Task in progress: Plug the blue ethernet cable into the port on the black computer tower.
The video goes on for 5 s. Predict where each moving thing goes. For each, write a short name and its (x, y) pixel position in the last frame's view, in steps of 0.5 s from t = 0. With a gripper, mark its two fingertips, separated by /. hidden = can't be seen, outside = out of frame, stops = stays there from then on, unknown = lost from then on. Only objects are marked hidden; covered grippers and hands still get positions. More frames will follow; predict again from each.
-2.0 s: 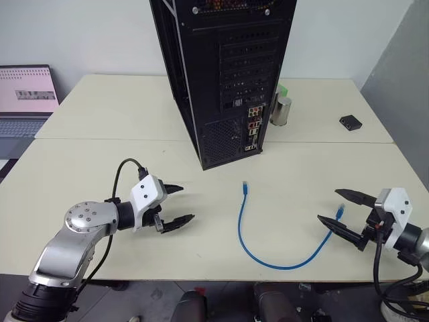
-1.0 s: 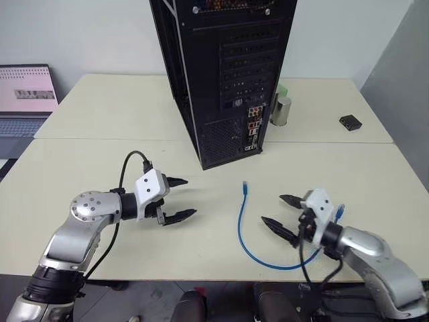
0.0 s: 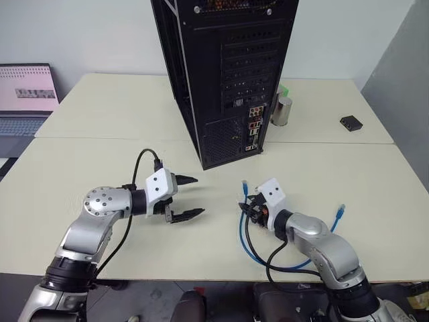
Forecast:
blue ethernet cable: (276, 267) (287, 264) (293, 260) (294, 259) (294, 258) (295, 258) (290, 259) (296, 255) (297, 250) stops
left gripper: (198, 180)/(205, 209) (206, 175)/(211, 204) (216, 178)/(217, 209) (220, 182)/(217, 210) (220, 192)/(219, 203) (221, 197)/(219, 203) (229, 197)/(227, 204) (231, 189)/(227, 199) (227, 184)/(223, 195) (230, 184)/(225, 195) (229, 178)/(226, 192)
right gripper: (247, 197)/(239, 203) (241, 201)/(239, 204) (237, 202)/(236, 206) (236, 202)/(235, 205) (236, 200)/(234, 204) (238, 200)/(234, 211) (257, 178)/(243, 198) (240, 177)/(225, 193) (234, 182)/(221, 198) (229, 187)/(224, 194) (229, 186)/(226, 190)

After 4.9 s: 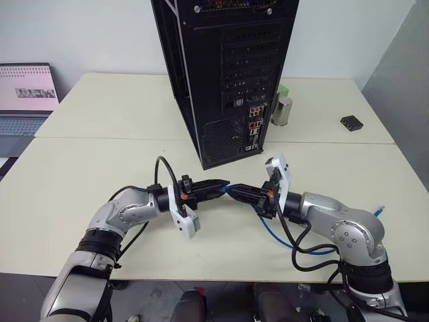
blue ethernet cable: (298, 250) (297, 251) (303, 231) (305, 218) (302, 215) (302, 213) (302, 213) (300, 213) stops
left gripper: (230, 182)/(226, 192) (226, 165)/(226, 191) (217, 160)/(231, 181) (215, 157)/(237, 176) (221, 157)/(243, 174) (223, 156)/(245, 172) (223, 156)/(247, 172) (222, 153)/(246, 170) stops
right gripper: (229, 186)/(225, 191) (231, 185)/(229, 189) (247, 156)/(244, 160) (260, 137)/(257, 140) (261, 132)/(258, 135) (259, 130)/(257, 134) (259, 131)/(257, 134) (258, 133)/(255, 136) (257, 132)/(255, 135) stops

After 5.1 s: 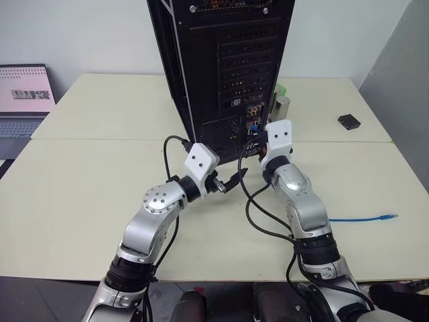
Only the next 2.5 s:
left gripper: (225, 152)/(248, 168) (225, 150)/(249, 165) (225, 150)/(249, 165) (224, 151)/(248, 166) (216, 145)/(237, 163) (204, 135)/(223, 158)
right gripper: (259, 129)/(256, 132) (257, 128)/(254, 131) (253, 127)/(250, 129) (264, 129)/(248, 140) (279, 133)/(255, 153) (290, 139)/(268, 160)

